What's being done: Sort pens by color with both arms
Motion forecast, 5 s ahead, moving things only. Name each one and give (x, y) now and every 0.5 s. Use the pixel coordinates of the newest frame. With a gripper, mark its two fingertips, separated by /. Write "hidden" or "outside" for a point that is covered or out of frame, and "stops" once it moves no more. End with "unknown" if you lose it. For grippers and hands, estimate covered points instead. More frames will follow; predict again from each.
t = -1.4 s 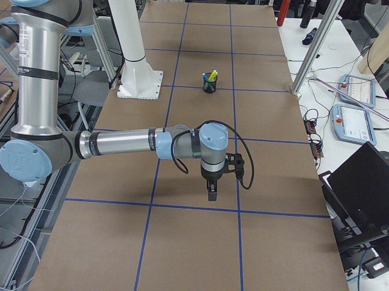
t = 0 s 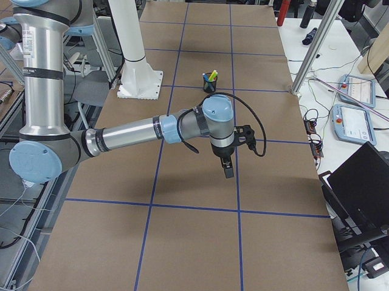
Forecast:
robot's right gripper: (223, 157)/(228, 177) (227, 145)/(234, 164) (229, 125)/(234, 143) (230, 97)/(230, 112) (219, 76)/(218, 87) (212, 61)/(210, 69) (206, 64)/(205, 71) (205, 72)/(204, 75) (204, 73)/(203, 76) stops

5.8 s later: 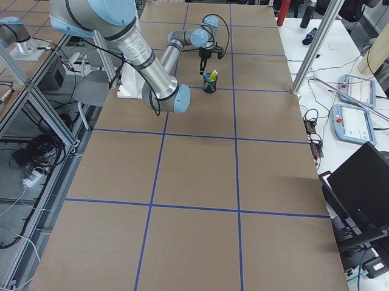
blue marker pen: (210, 82) (210, 82) (210, 82) (210, 82) (210, 82) (210, 82) (210, 81) (210, 79) (215, 69) (224, 64) (237, 73)
robot's right gripper: (201, 74)/(201, 75) (203, 73)/(202, 77) (205, 72)/(204, 78) (204, 73)/(203, 77) (203, 75)/(202, 78) (203, 75)/(203, 78) (203, 74)/(203, 76) (203, 71)/(203, 72) (205, 60)/(204, 62) (215, 56)/(215, 58) (228, 66)/(228, 67)

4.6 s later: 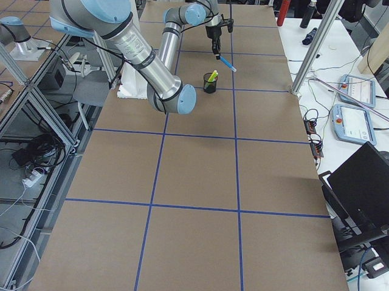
blue marker pen: (227, 64) (240, 77) (250, 90) (253, 103) (253, 107) (252, 111) stops
robot's left gripper: outside outside outside outside outside outside outside outside (242, 6)/(239, 10) (240, 23)/(239, 28) (232, 37)/(233, 43)
robot's right gripper: (219, 58)/(218, 59) (232, 70)/(232, 72) (242, 89)/(242, 90) (243, 100)/(243, 102) (245, 106)/(245, 108) (245, 106)/(245, 109) (247, 97)/(247, 107) (255, 94)/(255, 107) (258, 92)/(258, 105) (255, 96)/(256, 109) (252, 100)/(254, 113)

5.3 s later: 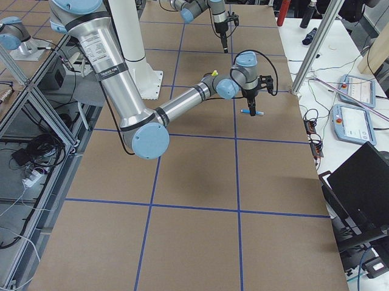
red and white marker pen: hidden hidden hidden hidden hidden hidden hidden (211, 82) (211, 77) (211, 73) hidden
robot's left gripper: (225, 46)/(226, 53) (218, 59)/(220, 68) (218, 70)/(221, 80) (217, 75)/(219, 84) (216, 77)/(217, 83) (215, 77)/(216, 82) (214, 77)/(215, 80) (214, 75)/(214, 77) (213, 71)/(213, 73) (212, 61)/(212, 63) (219, 50)/(219, 52)

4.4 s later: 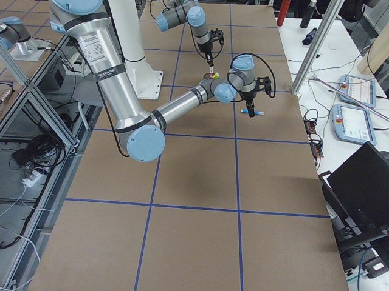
red and white marker pen: (211, 73) hidden hidden hidden (255, 76) (256, 84) (258, 94) (257, 99) (256, 102) stops
robot's left gripper: (212, 64)/(212, 66) (216, 52)/(216, 54) (228, 50)/(228, 51) (242, 62)/(242, 63) (255, 72)/(255, 73) (260, 79)/(260, 81) (260, 86)/(259, 88) (260, 88)/(259, 90) (259, 88)/(259, 90) stops

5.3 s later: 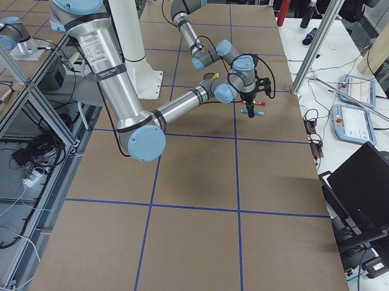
robot's left gripper: (260, 83)/(257, 91) (261, 71)/(257, 81) (257, 51)/(252, 61) (258, 29)/(252, 37) (259, 20)/(252, 27) (258, 20)/(251, 27) stops
robot's right gripper: (249, 103)/(251, 117) (248, 96)/(251, 109) (245, 88)/(247, 101) (242, 75)/(241, 88) (232, 66)/(235, 80) (225, 70)/(232, 81) (219, 72)/(227, 82) (217, 72)/(223, 81) (216, 73)/(221, 80) stops

